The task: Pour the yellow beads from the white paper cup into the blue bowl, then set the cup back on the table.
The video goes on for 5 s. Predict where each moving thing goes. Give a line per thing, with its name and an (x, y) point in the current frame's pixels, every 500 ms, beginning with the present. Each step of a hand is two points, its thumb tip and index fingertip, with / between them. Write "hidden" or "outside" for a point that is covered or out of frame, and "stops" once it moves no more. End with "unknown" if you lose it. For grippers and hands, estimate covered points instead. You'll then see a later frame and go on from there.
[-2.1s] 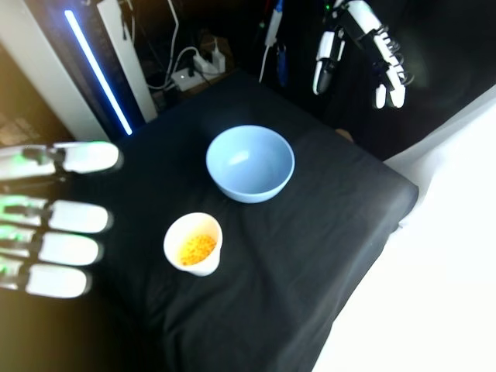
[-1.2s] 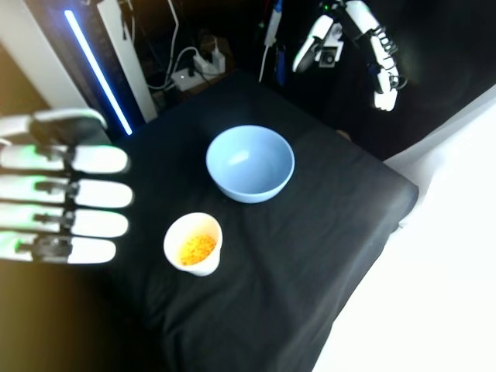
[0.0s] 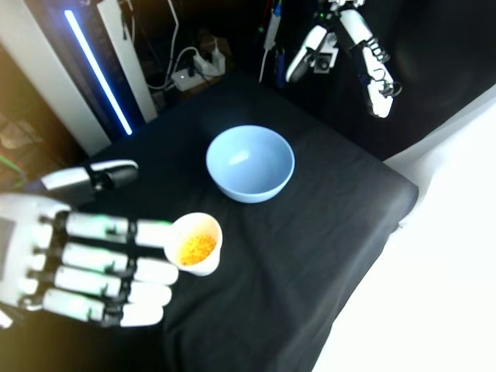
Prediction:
left robot hand: (137, 169)/(183, 235) (153, 174)/(198, 264) (167, 181)/(205, 287) (171, 191)/(202, 308) (174, 196)/(206, 317) (179, 204)/(212, 329) (185, 207)/(219, 329) (190, 206)/(225, 320) (194, 210)/(229, 303) (192, 224)/(226, 283) (188, 235)/(222, 275)
right robot hand: (288, 81)/(376, 115) (288, 85)/(374, 122) (288, 87)/(374, 123) (283, 89)/(368, 128) (281, 90)/(368, 131) (280, 91)/(366, 133) (279, 93)/(364, 135) (278, 96)/(362, 137) (277, 97)/(361, 138) (277, 98)/(358, 139) (275, 99)/(356, 140)

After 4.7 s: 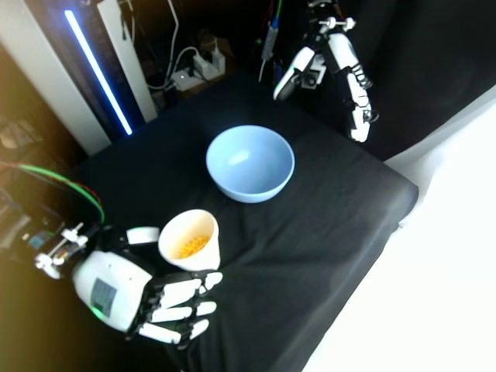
white paper cup: (191, 241) (191, 240) (202, 227) (196, 223) (203, 202) (209, 201) (215, 201) (228, 197) (237, 194) (241, 193) (246, 193)
yellow beads: (195, 249) (195, 249) (203, 236) (199, 233) hidden hidden hidden hidden hidden hidden hidden
left robot hand: (188, 235)/(222, 276) (188, 235)/(222, 275) (197, 225)/(232, 262) (191, 222)/(229, 259) (197, 209)/(243, 237) (203, 208)/(248, 235) (211, 208)/(251, 234) (223, 204)/(263, 226) (230, 200)/(271, 220) (232, 198)/(273, 216) (235, 196)/(277, 210)
right robot hand: (276, 99)/(356, 139) (275, 99)/(356, 140) (277, 100)/(357, 140) (275, 101)/(355, 142) (275, 102)/(355, 143) (276, 102)/(354, 144) (273, 106)/(349, 149) (270, 111)/(343, 155) (270, 112)/(340, 156) stops

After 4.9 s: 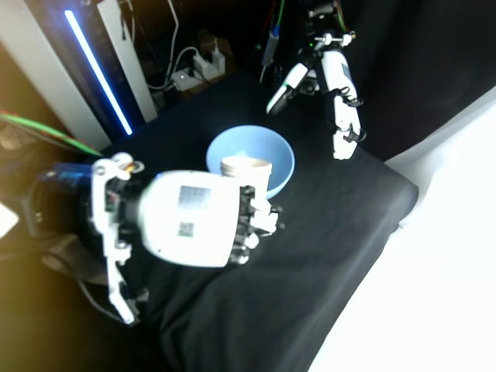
white paper cup: (246, 193) (247, 193) (249, 191) (250, 184) (252, 178) (254, 175) (255, 170) (256, 166) (256, 165) (256, 165) (249, 172)
left robot hand: (235, 196)/(276, 211) (235, 196)/(280, 206) (235, 195)/(282, 204) (232, 195)/(283, 203) (230, 198)/(285, 205) (230, 203)/(292, 206) (233, 198)/(297, 195) (236, 194)/(301, 186) (235, 193)/(303, 183) (234, 192)/(305, 180) (233, 205)/(297, 191)

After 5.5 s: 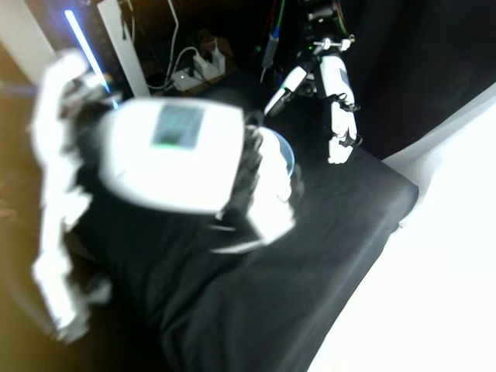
white paper cup: (237, 186) (231, 197) (209, 213) (190, 233) (179, 246) (173, 254) (167, 263) (160, 270) (161, 272) (160, 275) (161, 277)
left robot hand: (233, 228)/(284, 212) (215, 206)/(263, 214) (188, 207)/(236, 244) (167, 223)/(213, 270) (156, 233)/(199, 285) (153, 238)/(191, 293) (149, 244)/(182, 301) (147, 250)/(174, 307) (149, 251)/(172, 308) (148, 254)/(171, 311) (151, 256)/(173, 312)

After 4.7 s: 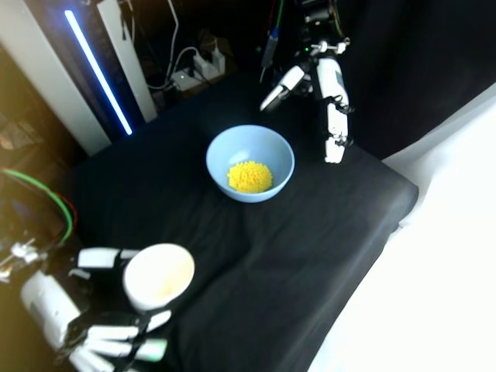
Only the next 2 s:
white paper cup: (158, 277) (163, 277) (163, 279) (156, 283) (147, 286)
left robot hand: (147, 256)/(171, 313) (153, 256)/(175, 312) (157, 257)/(178, 314) (163, 245)/(174, 340) (171, 230)/(169, 370)

